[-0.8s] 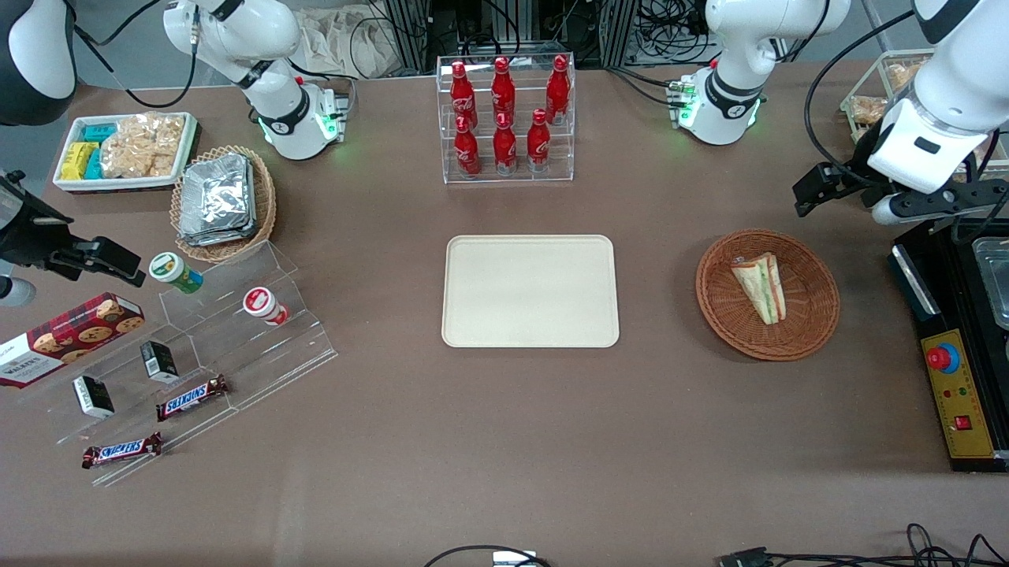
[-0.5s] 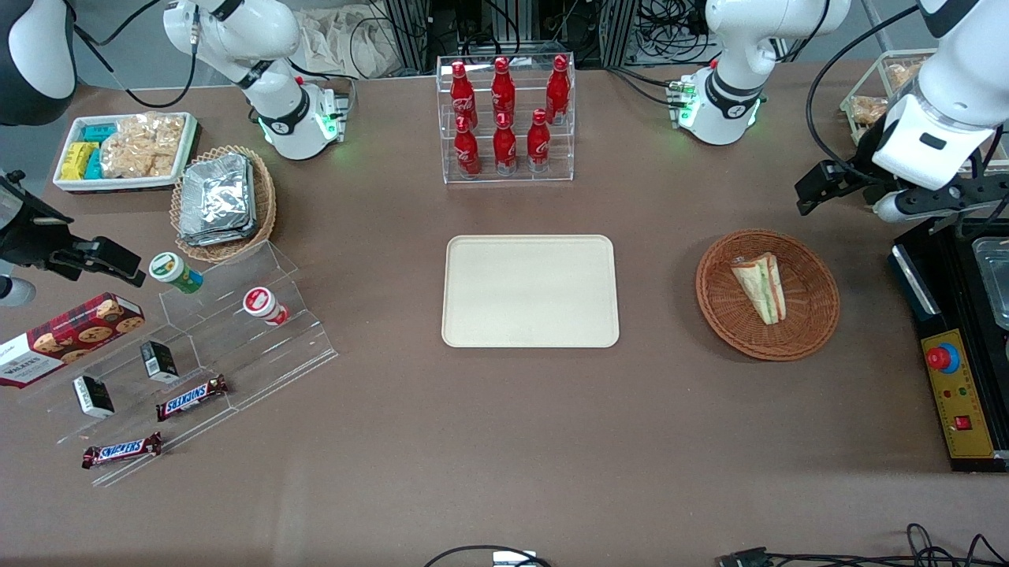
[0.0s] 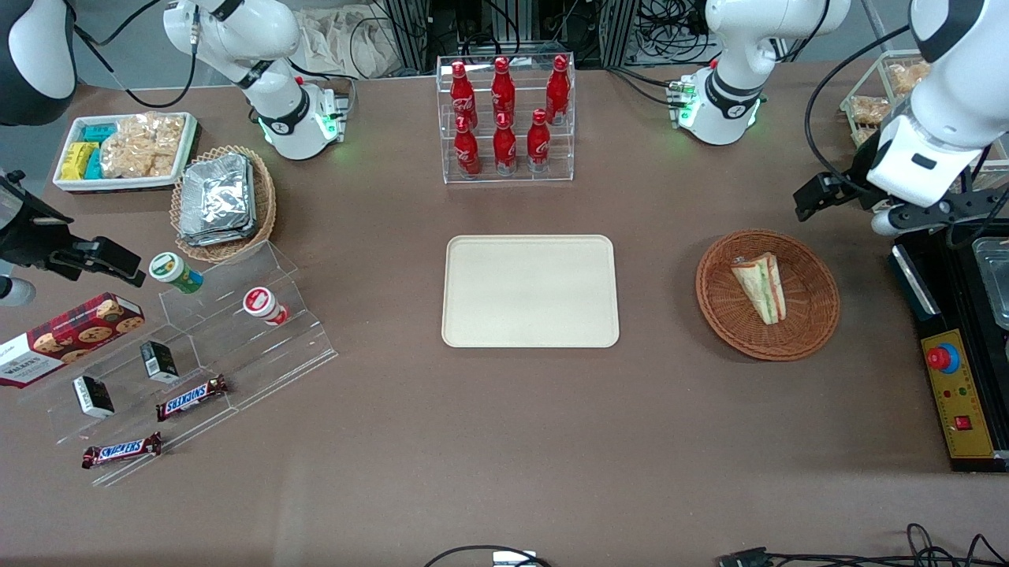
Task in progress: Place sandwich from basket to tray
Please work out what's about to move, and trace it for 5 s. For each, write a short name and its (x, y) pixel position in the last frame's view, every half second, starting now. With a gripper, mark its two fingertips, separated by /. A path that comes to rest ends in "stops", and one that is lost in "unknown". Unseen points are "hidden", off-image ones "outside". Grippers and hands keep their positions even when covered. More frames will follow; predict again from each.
wrapped triangular sandwich: (761, 287) (761, 287) (761, 287) (761, 287) (761, 287) (758, 288) (801, 244) (850, 210) (744, 203) (616, 221) (594, 267)
gripper: (800, 217)/(859, 205) (791, 262)/(841, 249) (759, 284)/(800, 273) (743, 297)/(781, 287) (745, 297)/(778, 288) (753, 295)/(766, 291) (793, 257)/(802, 255) (866, 198)/(879, 197) (757, 213)/(770, 212) (594, 202)/(606, 201) (579, 257)/(589, 257)

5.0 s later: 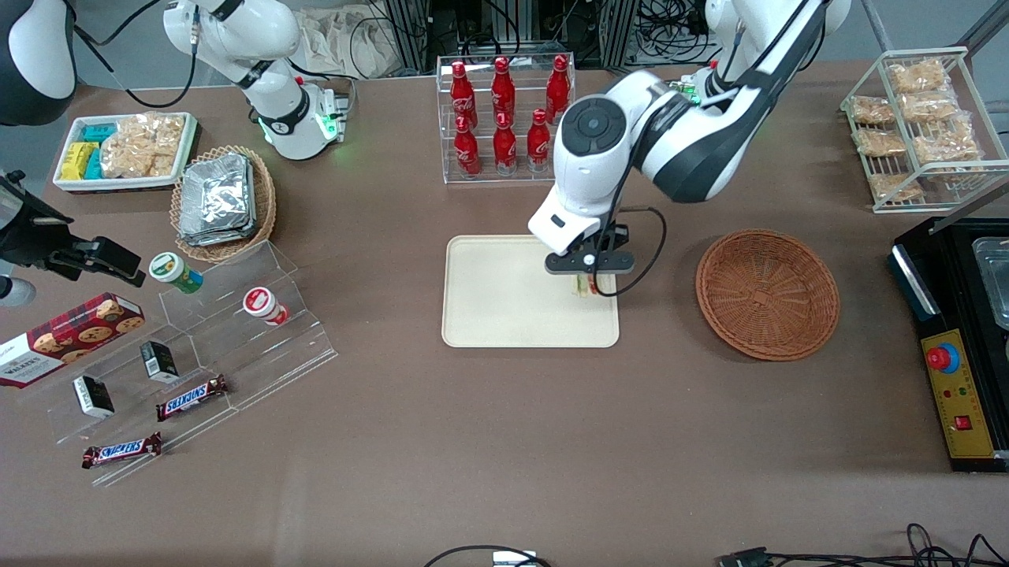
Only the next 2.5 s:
wrapped triangular sandwich: (593, 269) (594, 296) (590, 299) stops
gripper: (578, 260)/(588, 260) (588, 296)/(597, 296) (583, 298)/(591, 299) (574, 298)/(601, 300) (567, 298)/(608, 300) (581, 289)/(628, 287)

